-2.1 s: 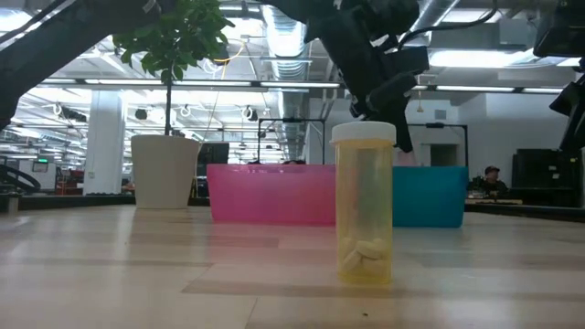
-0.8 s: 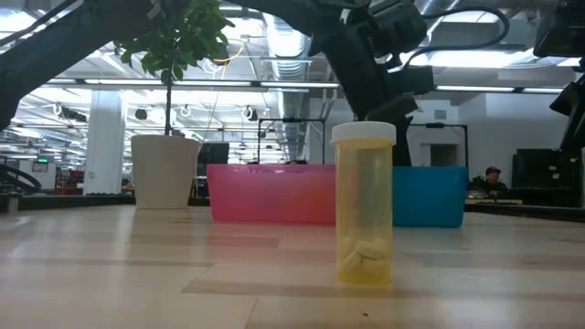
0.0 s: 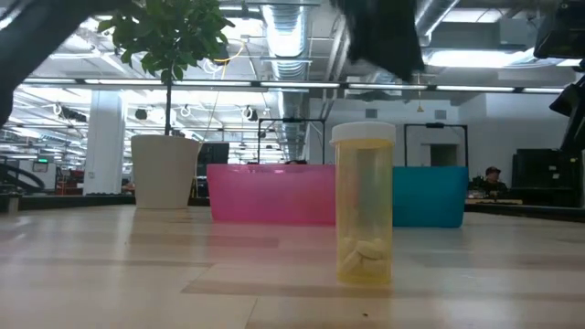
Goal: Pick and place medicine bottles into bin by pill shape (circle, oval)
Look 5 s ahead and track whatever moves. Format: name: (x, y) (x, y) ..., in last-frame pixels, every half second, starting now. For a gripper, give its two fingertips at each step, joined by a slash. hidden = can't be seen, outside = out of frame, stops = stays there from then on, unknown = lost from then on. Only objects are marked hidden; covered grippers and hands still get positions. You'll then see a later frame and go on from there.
amber pill bottle with white cap: (364, 203) (364, 203) (364, 203) (364, 203) (364, 203) (365, 203) (374, 186) (384, 168) (394, 151) (392, 186) (390, 186)
robot's left gripper: (412, 89)/(423, 81) outside (377, 122)/(380, 93) (378, 143)/(374, 121) (374, 151)/(369, 136) (370, 148)/(366, 138) (396, 73)/(402, 55) (393, 55)/(401, 50) (393, 125)/(400, 123) (390, 161)/(397, 160) (388, 161)/(396, 161)
robot's right gripper: (581, 137)/(568, 145) (582, 137)/(569, 145) outside/(576, 146) outside/(579, 147) outside/(580, 148) outside/(580, 148) outside/(580, 148) outside/(579, 147) outside/(576, 148) stops

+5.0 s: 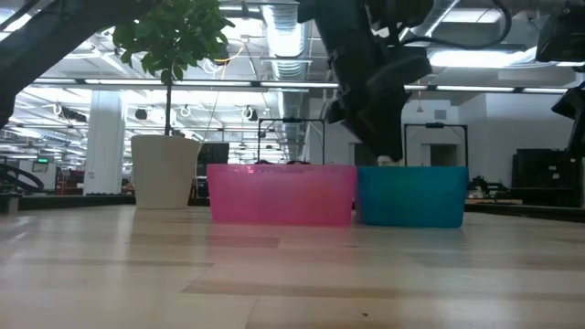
robot's left gripper: (388, 161)/(396, 161) (382, 161)/(393, 160) (385, 163)/(397, 163) (384, 176)/(396, 177) (381, 176)/(402, 176) (376, 169)/(399, 169) (398, 98)/(420, 84) outside outside outside (163, 29)/outside
robot's right gripper: outside/(576, 149) outside/(576, 149) outside/(576, 149) outside/(575, 149) outside/(575, 149) outside/(575, 149) outside/(574, 142) outside outside outside outside

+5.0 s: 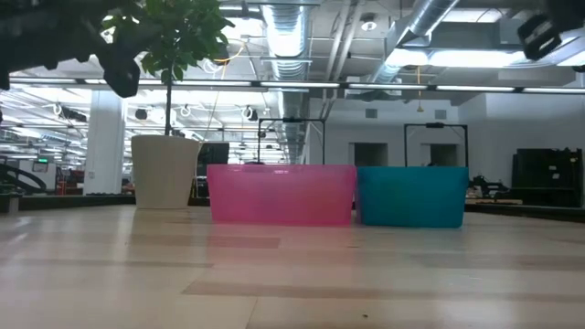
robot's left gripper: (163, 29)/outside (163, 56)/(146, 27) (141, 45)/(113, 10) (150, 69)/(134, 45) (150, 75)/(134, 52) stops
robot's right gripper: outside (533, 25)/(511, 44) (494, 52)/(481, 68) (466, 43)/(458, 55) (472, 65)/(461, 78) (478, 79)/(467, 90) (469, 87)/(460, 96) stops

